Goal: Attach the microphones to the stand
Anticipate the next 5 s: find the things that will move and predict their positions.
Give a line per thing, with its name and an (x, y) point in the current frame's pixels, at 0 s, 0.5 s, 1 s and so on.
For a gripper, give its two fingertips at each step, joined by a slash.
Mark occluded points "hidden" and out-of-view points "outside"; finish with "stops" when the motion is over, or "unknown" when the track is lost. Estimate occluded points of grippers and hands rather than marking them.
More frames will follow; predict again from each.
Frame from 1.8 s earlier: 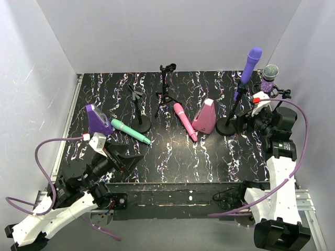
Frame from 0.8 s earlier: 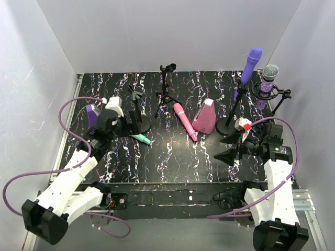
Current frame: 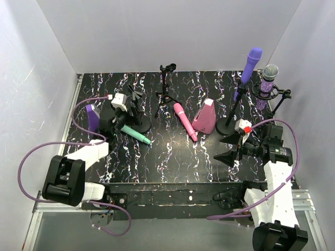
black round-base microphone stand: (139, 112) (141, 112) (148, 114) (168, 125) (175, 146) (178, 146) stops
robot's left gripper: (131, 109)/(143, 111) (138, 105)/(141, 106) (143, 102)/(144, 103) (168, 115)/(169, 116) (178, 133)/(180, 134) (171, 131)/(183, 138) (152, 134)/(169, 142) (132, 145)/(150, 145) (126, 144)/(142, 137) (128, 139)/(143, 129) (128, 140)/(143, 129)

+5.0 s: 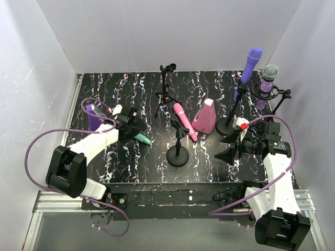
green microphone: (130, 131) (130, 131) (130, 131) (133, 129) (139, 108) (145, 104) (143, 107) (141, 109) (134, 117) (134, 119) (134, 120)
robot's left gripper: (128, 140)/(143, 129) (125, 139)/(137, 130) (124, 135)/(131, 130) (130, 128)/(134, 125) (139, 105)/(144, 108) (147, 103)/(150, 109) (151, 100)/(155, 106) (143, 107)/(147, 113) (136, 115)/(140, 121) (136, 116)/(140, 122) (136, 119)/(140, 124)
robot's right gripper: (214, 155)/(220, 141) (214, 155)/(220, 141) (214, 155)/(220, 141) (214, 155)/(220, 141) (209, 157)/(211, 139) (189, 147)/(192, 129) (179, 138)/(186, 123) (173, 127)/(179, 116) (176, 116)/(176, 116) (171, 118)/(171, 118) (173, 125)/(175, 121)

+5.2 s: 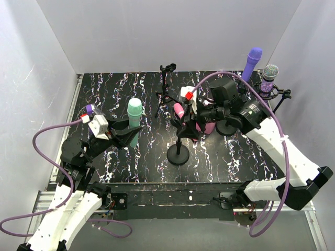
green microphone: (134, 121) (136, 119) (138, 115) (145, 111) (160, 109) (172, 109) (174, 112) (175, 118) (175, 121) (171, 122) (164, 120)
black round-base microphone stand: (178, 145) (178, 145) (178, 145) (178, 145) (178, 145) (178, 145) (180, 150) (183, 156) (184, 157) (185, 154) (183, 149)
robot's left gripper: (136, 119)/(141, 125) (138, 116)/(142, 122) (140, 114)/(144, 119) (145, 108)/(149, 113) (167, 109)/(170, 114) (174, 109)/(177, 115) (178, 110)/(180, 116) (178, 119)/(179, 125) (179, 121)/(180, 128) (174, 119)/(176, 125) (165, 121)/(168, 127)
robot's right gripper: (177, 136)/(179, 122) (185, 141)/(190, 125) (175, 135)/(183, 121) (176, 134)/(179, 129) (177, 136)/(180, 129) (179, 139)/(181, 131) (180, 139)/(182, 132) (182, 142)/(183, 134) (183, 143)/(183, 136) (185, 143)/(185, 134) (187, 143)/(186, 126)

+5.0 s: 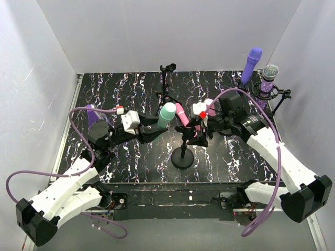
green microphone: (164, 120) (164, 123) (170, 120) (171, 121) (171, 118) (171, 117) (171, 121) (171, 122) (174, 119) (177, 120) (178, 122)
robot's left gripper: (165, 120)/(168, 127) (166, 122)/(168, 129) (172, 121)/(174, 127) (174, 123)/(176, 129) (169, 122)/(174, 141) (171, 131)/(173, 136) (165, 130)/(167, 136) (164, 130)/(166, 136) (167, 128)/(169, 134) (172, 133)/(173, 138) (177, 136)/(177, 141)
robot's right gripper: (186, 143)/(186, 127) (191, 134)/(188, 110) (176, 122)/(173, 103) (171, 116)/(170, 108) (171, 114)/(170, 105) (172, 112)/(171, 103) (191, 139)/(189, 117) (187, 143)/(185, 124) (186, 140)/(184, 131) stops

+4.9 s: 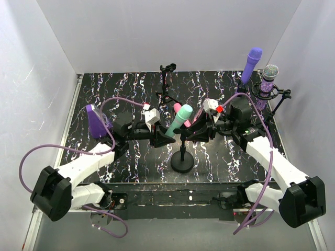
green microphone: (178, 121) (178, 124) (181, 124) (182, 124) (181, 132) (180, 135) (180, 135) (180, 135) (175, 129) (156, 108) (127, 79)
black round-base microphone stand: (183, 152) (182, 152) (181, 154) (181, 154) (183, 156) (183, 157) (183, 157) (183, 157) (177, 151) (156, 131) (132, 105)
robot's left gripper: (175, 135)/(176, 140) (179, 136)/(179, 141) (177, 137)/(177, 143) (179, 138)/(180, 143) (176, 131)/(179, 146) (169, 130)/(174, 151) (173, 128)/(179, 148) (180, 129)/(186, 147) (180, 132)/(183, 140) (148, 103)/(154, 109) (124, 76)/(131, 78)
robot's right gripper: (186, 138)/(185, 131) (186, 138)/(185, 131) (187, 140)/(185, 133) (187, 141)/(186, 133) (189, 145)/(187, 132) (192, 150)/(189, 134) (193, 150)/(190, 133) (194, 149)/(190, 133) (195, 147)/(192, 130) stops

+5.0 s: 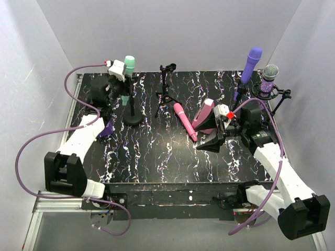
green microphone: (128, 79) (121, 76) (117, 76) stops
black round-base microphone stand: (132, 106) (129, 100) (127, 98) stops
black tripod microphone stand: (166, 90) (166, 90) (166, 90) (166, 90) (166, 90) (166, 90) (166, 90) (166, 89) (163, 93) (150, 116) (138, 139)
pink microphone: (185, 122) (185, 122) (185, 122) (185, 122) (185, 122) (185, 122) (185, 122) (185, 122) (184, 125) (176, 140) (168, 155)
robot's left gripper: (125, 77)/(132, 80) (114, 71)/(126, 73) (99, 67)/(119, 68) (112, 83)/(129, 82) (150, 105)/(168, 111) (158, 100)/(174, 106) (157, 84)/(168, 87) (160, 82)/(168, 84) (165, 76)/(166, 76) (156, 87)/(157, 87) (138, 121)/(139, 122)
robot's right gripper: (196, 147)/(194, 129) (196, 147)/(194, 129) (197, 146)/(195, 128) (198, 150)/(198, 132) (206, 155)/(209, 138) (208, 156)/(212, 138) (208, 157)/(212, 139) (208, 158)/(212, 140) (208, 158)/(212, 140) (208, 158)/(212, 141) (195, 171)/(194, 154)

